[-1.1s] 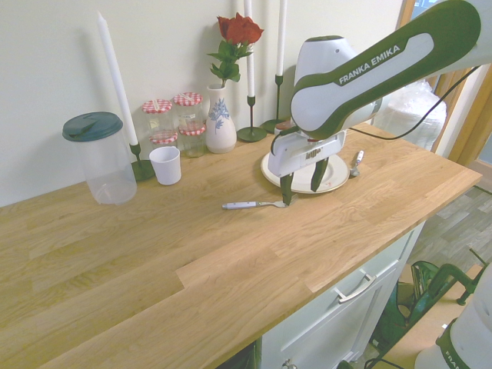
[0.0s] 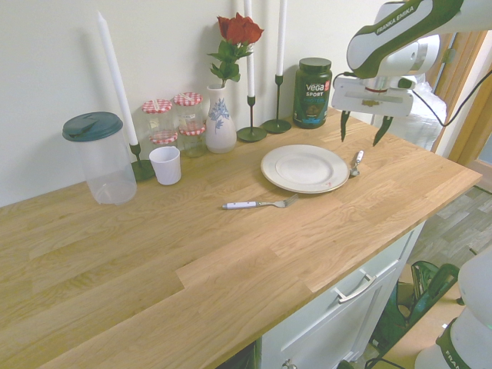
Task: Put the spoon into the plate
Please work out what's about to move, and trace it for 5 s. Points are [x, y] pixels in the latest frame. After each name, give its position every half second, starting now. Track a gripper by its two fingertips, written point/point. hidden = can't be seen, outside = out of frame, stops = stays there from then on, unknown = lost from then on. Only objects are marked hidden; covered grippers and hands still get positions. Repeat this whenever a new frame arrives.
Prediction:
metal spoon with white handle: [357, 165] [357, 165] [357, 165] [357, 165] [354, 164] [351, 161] [352, 147] [336, 131] [303, 142] [296, 157] [299, 164]
robot gripper: [343, 141]/[374, 146] [355, 147]/[383, 157] [345, 154]/[371, 163] [345, 157]/[367, 164] [349, 158]/[362, 162] [352, 154]/[357, 156] [354, 137]/[360, 138] [337, 121]/[343, 123] [304, 131]/[310, 133] [297, 148]/[303, 150] [299, 157]/[305, 158]

